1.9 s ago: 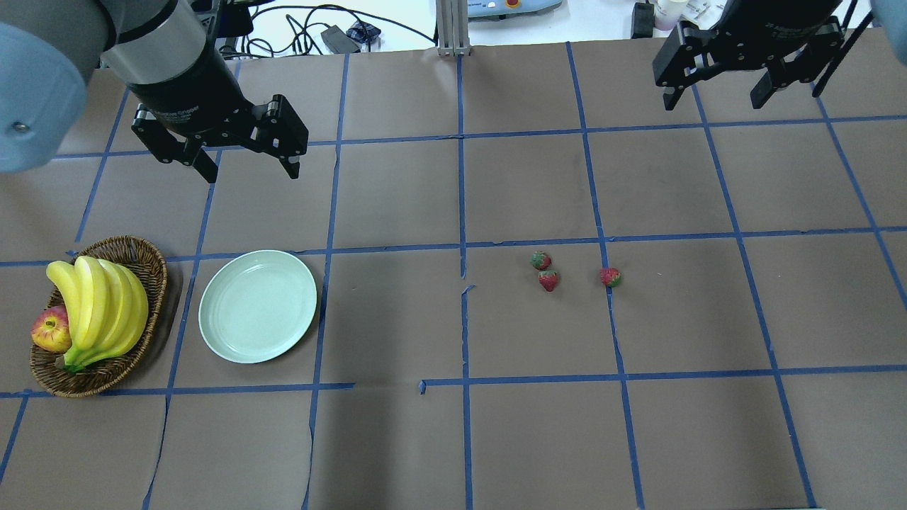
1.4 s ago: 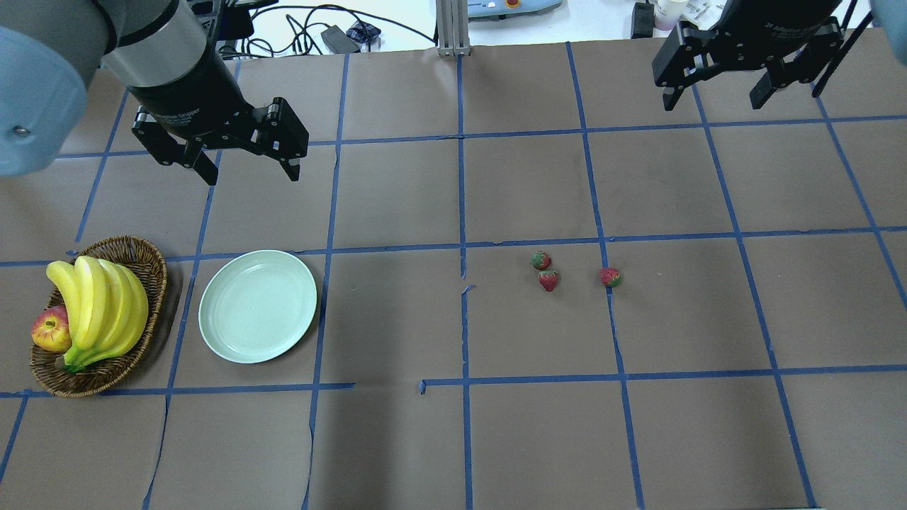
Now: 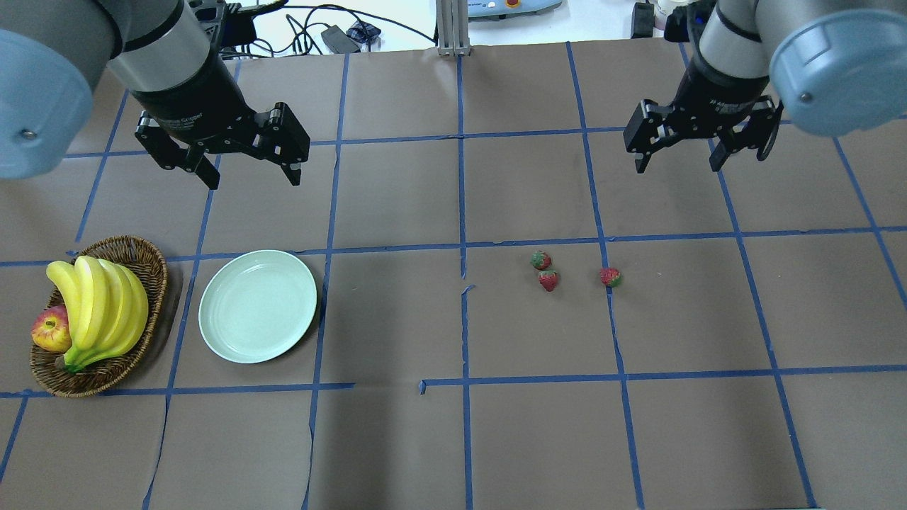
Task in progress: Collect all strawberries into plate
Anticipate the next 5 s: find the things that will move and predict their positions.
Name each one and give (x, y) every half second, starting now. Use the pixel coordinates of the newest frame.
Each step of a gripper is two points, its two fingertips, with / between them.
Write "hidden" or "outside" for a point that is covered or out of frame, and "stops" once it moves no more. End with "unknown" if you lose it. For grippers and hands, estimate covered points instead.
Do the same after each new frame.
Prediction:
red strawberry: (611, 278) (611, 278) (611, 278) (611, 278) (605, 254) (538, 251) (475, 280) (453, 307) (444, 320) stops
robot's left gripper: (220, 184)/(295, 179) (222, 188)/(296, 183) (226, 194)/(300, 189) (231, 196)/(305, 192) stops
robot's right gripper: (642, 169)/(711, 168) (605, 257)/(661, 256) (595, 281)/(645, 280) (605, 273)/(629, 273) (606, 253)/(624, 253) (530, 229)/(549, 231) (449, 294)/(467, 297) (436, 315)/(460, 318) (464, 274)/(516, 277) (519, 251)/(570, 250) (524, 258)/(570, 257)

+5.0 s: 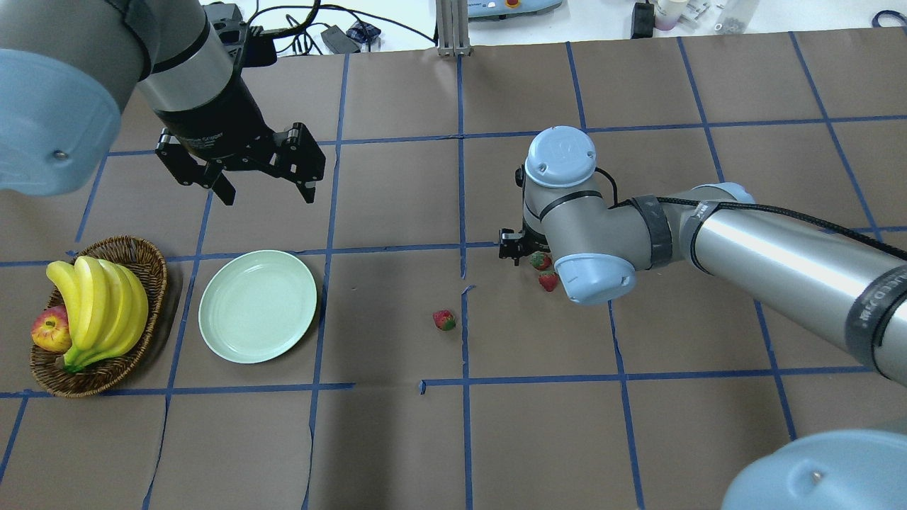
red strawberry with green top: (541, 261) (529, 253) (516, 245) (453, 259) (428, 268) (429, 271) (429, 271) (429, 271) (429, 271) (429, 271) hidden
red strawberry: (548, 281) (548, 281) (548, 281) hidden (548, 281) (548, 281) (548, 281) (548, 281) (535, 264) (522, 246) hidden
robot's right gripper: (523, 257)/(570, 256) (529, 259)/(561, 258) (520, 242)/(540, 243) (443, 258)/(463, 261) (424, 264)/(444, 267) (433, 259)/(483, 262) (519, 265)/(570, 262) (533, 277)/(578, 275) (546, 281)/(564, 280) (503, 248)/(520, 249) (413, 295)/(431, 298)

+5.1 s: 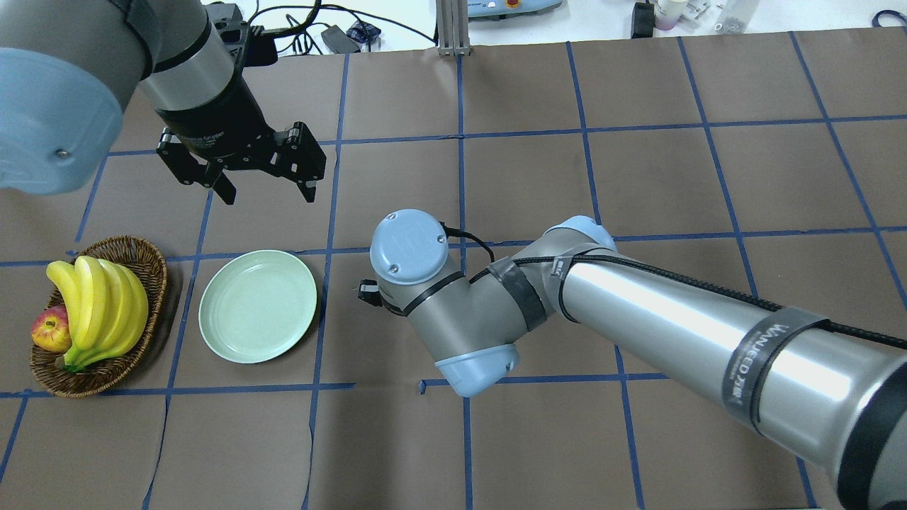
red strawberry: hidden (387, 306) (373, 309) (373, 310) (374, 310) (374, 310) (374, 310) (374, 310) (374, 310) (374, 310) (353, 286)
robot's left gripper: (236, 199)/(310, 196) (236, 200)/(310, 196) (236, 200)/(309, 196) (236, 200)/(310, 197) (236, 200)/(310, 197) (237, 201)/(310, 197) (283, 233)/(348, 230) (333, 295)/(387, 292) (348, 312)/(397, 311) (360, 312)/(392, 312) (356, 285)/(373, 286)
robot's right gripper: (402, 302)/(420, 305) (385, 303)/(416, 308) (450, 269)/(506, 268) (565, 202)/(633, 196) (630, 162)/(708, 157) (633, 133)/(711, 128) stops

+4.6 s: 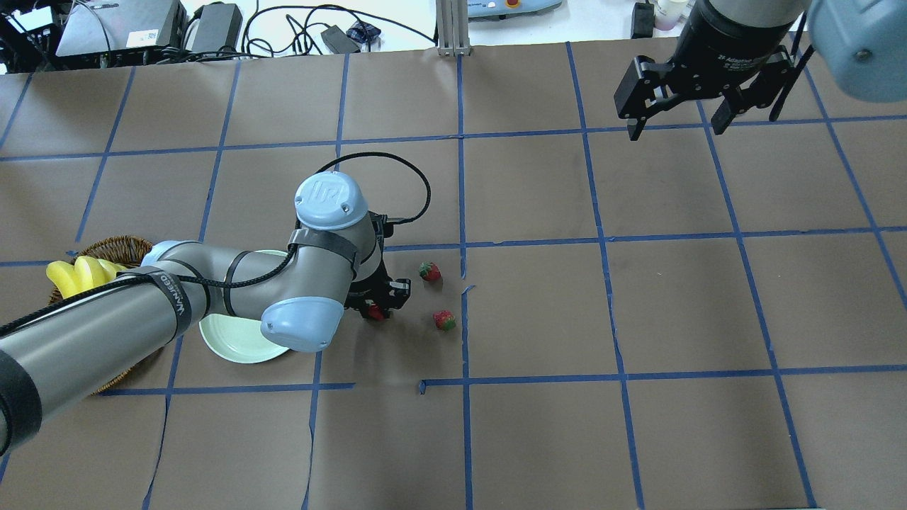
red strawberry with green top: (429, 271) (429, 271) (429, 271) (429, 271) (429, 271) (430, 271) (395, 269) (325, 265) (295, 286) (278, 299) (279, 300)
red strawberry: (374, 310) (350, 283) (288, 305) (254, 327) (248, 340) stops
robot's left gripper: (362, 311)/(390, 311) (349, 283)/(367, 284) (269, 298)/(288, 299) (279, 288)/(331, 285) (371, 266)/(421, 251) (406, 280)/(446, 267) (414, 267)/(432, 262) (309, 272)/(328, 271) (257, 300)/(283, 298) (333, 284)/(385, 270) (410, 307)/(457, 286)

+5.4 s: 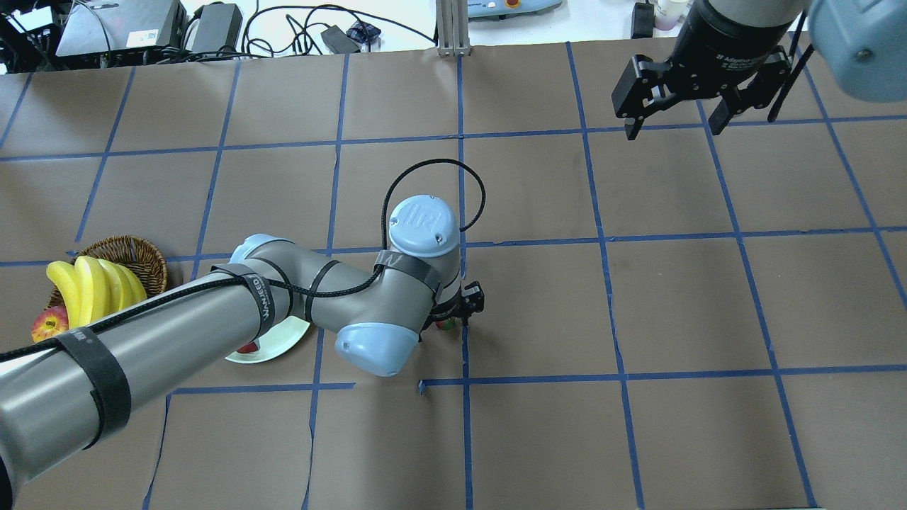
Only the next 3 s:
red strawberry: (445, 320) (433, 312) (362, 286) (252, 291) (220, 321) stops
robot's left gripper: (419, 335)/(462, 319) (436, 319)/(453, 314) (355, 290)/(373, 287) (239, 296)/(258, 296) (209, 292)/(256, 290) (233, 227)/(297, 224) (217, 192)/(291, 187)

